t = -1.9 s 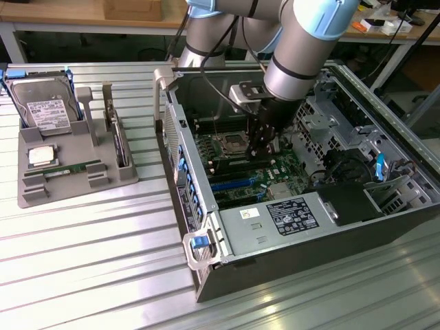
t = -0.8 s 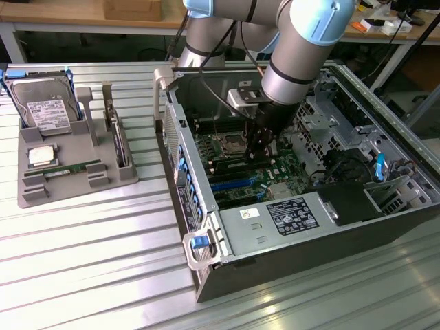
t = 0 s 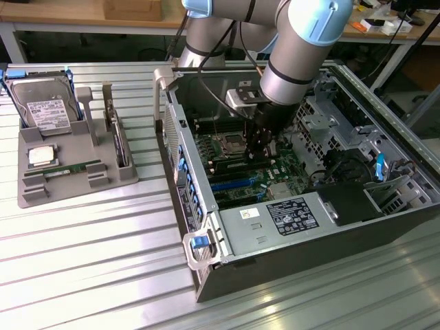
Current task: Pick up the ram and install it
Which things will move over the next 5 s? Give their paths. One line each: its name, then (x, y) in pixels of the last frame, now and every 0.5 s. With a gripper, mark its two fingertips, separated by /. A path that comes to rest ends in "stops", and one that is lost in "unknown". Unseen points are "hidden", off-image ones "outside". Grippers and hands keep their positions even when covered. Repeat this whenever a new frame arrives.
gripper: (247, 160)/(248, 161) (247, 160)/(248, 161) (247, 160)/(247, 161) (247, 158)/(249, 162) (254, 155)/(254, 155) (272, 153)/(272, 153) (283, 151)/(284, 151) (288, 143)/(288, 143) (288, 143)/(288, 143) (283, 145)/(283, 145) (276, 151)/(276, 151)

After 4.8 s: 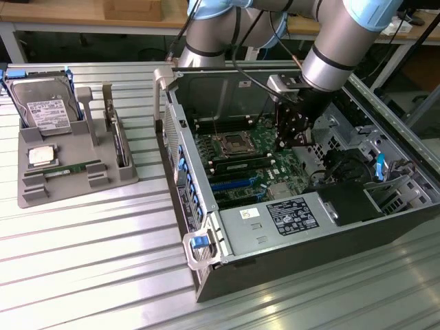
gripper: (277, 149)/(277, 149) (273, 155)/(273, 155) (272, 158)/(272, 158) (271, 154)/(271, 154) (255, 156)/(255, 156) (238, 158)/(238, 158) (226, 160)/(226, 160) (224, 161)/(224, 161) (223, 163)/(223, 163) (222, 165)/(222, 165) (228, 159)/(228, 159)

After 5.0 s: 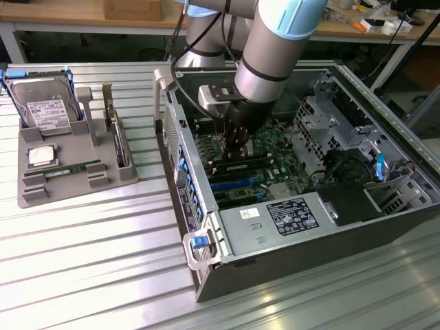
gripper: (228, 159)/(228, 159) (246, 156)/(246, 156) (262, 153)/(262, 153) (280, 149)/(280, 149) (289, 135)/(289, 135) (289, 134)/(289, 134) stops

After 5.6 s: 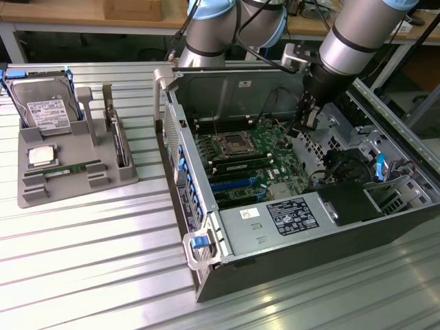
gripper: (293, 133)/(293, 133) (293, 133)/(293, 133) (294, 133)/(294, 133) (296, 133)/(296, 133) (297, 134)/(297, 134) (298, 134)/(298, 134) (299, 135)/(299, 135) (300, 135)/(300, 135) stops

